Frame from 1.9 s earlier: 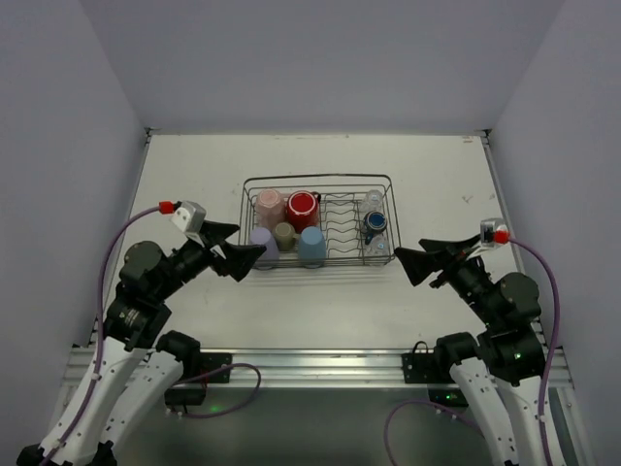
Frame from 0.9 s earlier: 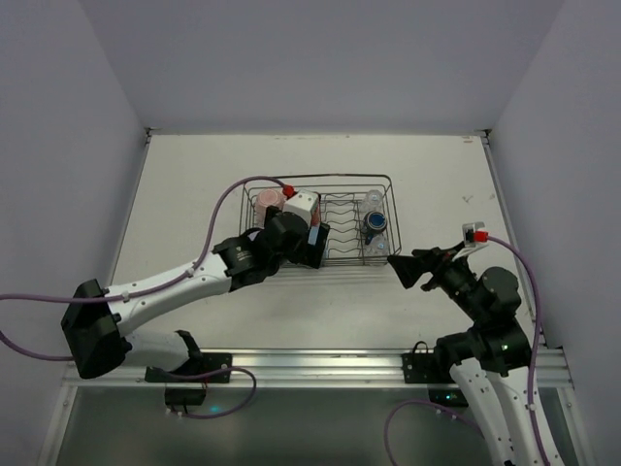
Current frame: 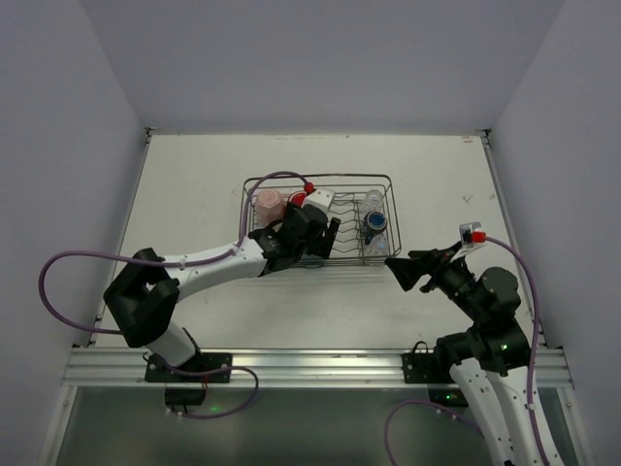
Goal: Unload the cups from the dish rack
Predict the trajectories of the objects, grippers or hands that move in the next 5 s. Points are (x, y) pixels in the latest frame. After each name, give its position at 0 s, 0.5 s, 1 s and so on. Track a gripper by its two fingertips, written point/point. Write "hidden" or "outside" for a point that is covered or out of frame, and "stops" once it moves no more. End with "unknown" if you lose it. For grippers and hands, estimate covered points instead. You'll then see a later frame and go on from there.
light blue tumbler: (311, 247) (311, 247) (312, 227) (327, 231) (337, 232) (365, 206) (419, 195) (425, 201) (424, 203) (424, 204) hidden
robot's left gripper: (301, 230)/(328, 240) (305, 228)/(325, 236) (294, 204)/(316, 210) (310, 212)/(326, 218) (319, 218)/(331, 225) (257, 213)/(287, 224) (232, 243)/(266, 253) (232, 244)/(267, 254) (233, 248)/(268, 258) (241, 243)/(275, 251) (244, 238)/(276, 244)
robot's right gripper: (388, 258)/(408, 252) (387, 257)/(407, 251) (371, 246)/(382, 243) (351, 245)/(356, 239) (345, 235)/(345, 234) (368, 186)/(369, 186) (423, 176)/(424, 176) (412, 198)/(413, 198) (405, 201)/(417, 202) (410, 179)/(431, 182) (383, 210)/(400, 210)

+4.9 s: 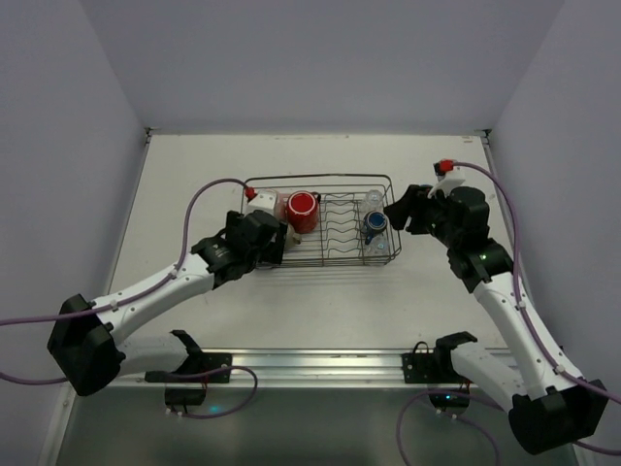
lavender tumbler: (264, 247) (264, 247) (264, 247) (265, 235) (291, 228) (314, 224) (383, 183) (429, 172) (433, 182) (431, 186) (428, 191)
robot's left gripper: (243, 240)/(276, 246) (248, 232)/(277, 236) (250, 237)/(278, 241) (246, 229)/(271, 231) (277, 212)/(295, 216) (297, 221)/(307, 226) (246, 216)/(274, 226) (229, 241)/(261, 252) (234, 244)/(265, 256) stops
robot's right gripper: (386, 208)/(404, 208) (377, 214)/(393, 212) (372, 217)/(389, 214) (363, 219)/(378, 216) (326, 243)/(332, 234) (317, 233)/(318, 229) (362, 181)/(362, 180) (421, 175)/(422, 175) (420, 178)/(421, 178) (419, 181)/(420, 182) (414, 189)/(415, 189)

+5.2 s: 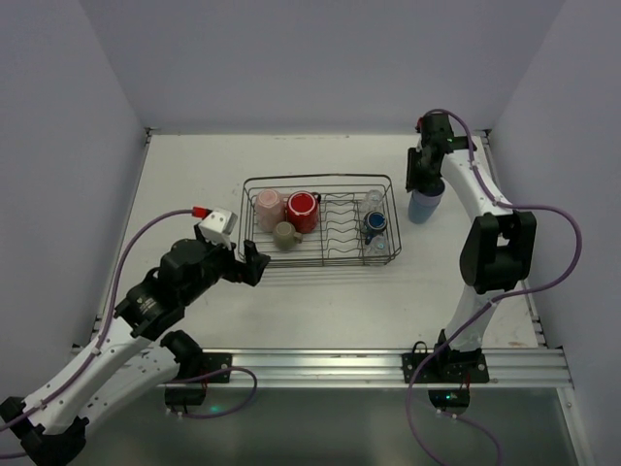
pink mug: (270, 209) (270, 209) (270, 209) (270, 209) (270, 209) (268, 210) (277, 198) (293, 207) (299, 211) (327, 216) (354, 217)
robot's left gripper: (237, 246)/(269, 257) (241, 231)/(275, 239) (250, 208)/(284, 210) (253, 204)/(285, 205) (257, 206)/(286, 206) (252, 202)/(280, 202) (257, 195)/(283, 193) (284, 208)/(299, 208) (292, 213)/(300, 213) (274, 205)/(293, 212) (242, 227)/(271, 240)
robot's right gripper: (410, 189)/(419, 190) (406, 173)/(431, 177) (386, 221)/(406, 221) (379, 227)/(397, 225) (374, 232)/(391, 228) (361, 233)/(375, 228) (324, 238)/(333, 232) (310, 233)/(318, 225) (302, 223)/(303, 221) (318, 229)/(318, 228) (416, 211)/(419, 212)

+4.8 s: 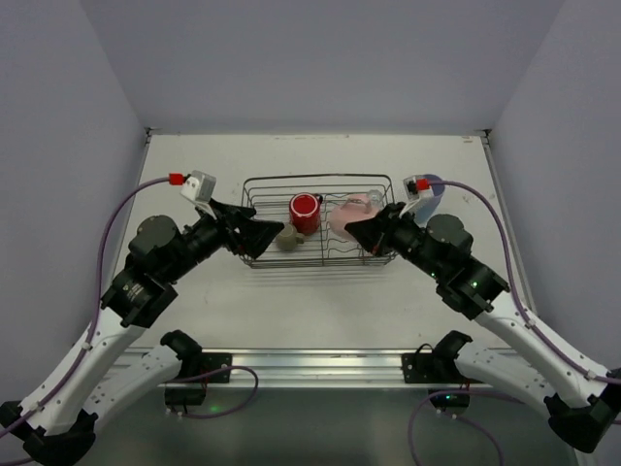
pink mug: (354, 217) hidden (449, 240) stops
robot's left gripper: (257, 211)/(282, 224) (231, 241)/(262, 252) (224, 239)/(256, 252) (225, 239)/(257, 252) (234, 235)/(265, 245) (261, 233)/(291, 240) (279, 220)/(310, 227) (294, 202)/(324, 210) (297, 199)/(323, 207) (286, 196)/(314, 202) (293, 203)/(316, 207)
robot's right gripper: (348, 224)/(350, 224) (450, 222)/(453, 223) (437, 236)/(439, 237) (433, 233)/(442, 238) (435, 207)/(453, 215) (385, 229)/(399, 227) (375, 241)/(388, 238) (369, 245)/(386, 239) (365, 248)/(381, 242) (345, 249)/(357, 244) (328, 237)/(337, 233)

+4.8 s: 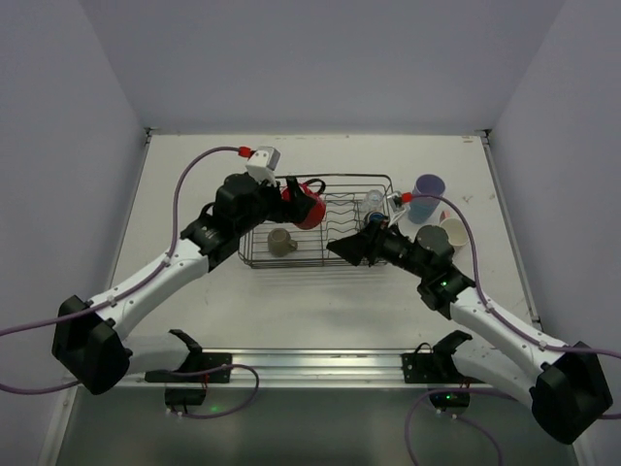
red mug with black handle: (305, 206) (308, 214) (311, 222) (329, 244) (346, 299) (343, 310) stops
robot's left gripper: (287, 196)/(314, 200) (300, 211)/(315, 215) (298, 217)/(306, 220) (284, 203)/(303, 212) (217, 220)/(251, 227) (209, 231)/(244, 237) (201, 230)/(237, 235) (239, 229)/(270, 237) (262, 233)/(293, 232) (264, 238)/(294, 228) (266, 246)/(293, 237)
robot's right gripper: (329, 245)/(339, 241) (325, 233)/(333, 228) (311, 233)/(312, 231) (324, 251)/(325, 250) (338, 319)/(339, 318) (332, 322)/(333, 321) (322, 323)/(332, 316) (311, 314)/(330, 301) (328, 312)/(344, 298) (329, 321)/(343, 305) (329, 322)/(342, 306)

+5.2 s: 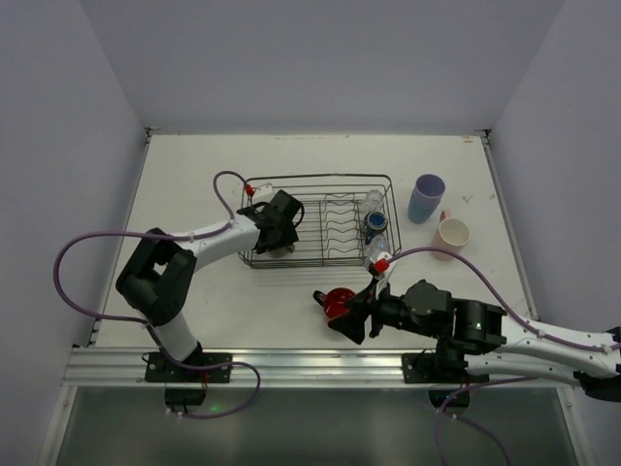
small beige mug: (278, 244) (285, 229) (295, 218) (304, 226) (309, 232) (312, 235) (314, 241) (328, 255) (370, 280) (391, 296) (390, 300)
robot's left gripper: (268, 245)/(288, 238) (269, 237)/(291, 230) (286, 214)/(304, 207) (304, 225)/(314, 219) (311, 232)/(316, 226) (322, 237)/(321, 228) (319, 246)/(321, 236) (304, 223)/(316, 219) (234, 212)/(264, 220) (219, 234)/(253, 242) (218, 234)/(252, 243)
robot's right gripper: (329, 323)/(341, 306) (321, 320)/(335, 304) (313, 273)/(326, 261) (311, 265)/(320, 250) (310, 259)/(320, 242) (305, 254)/(308, 246) (311, 251)/(311, 251) (322, 261)/(323, 261) (375, 278)/(375, 278) (385, 293)/(385, 293) (379, 287)/(380, 287)

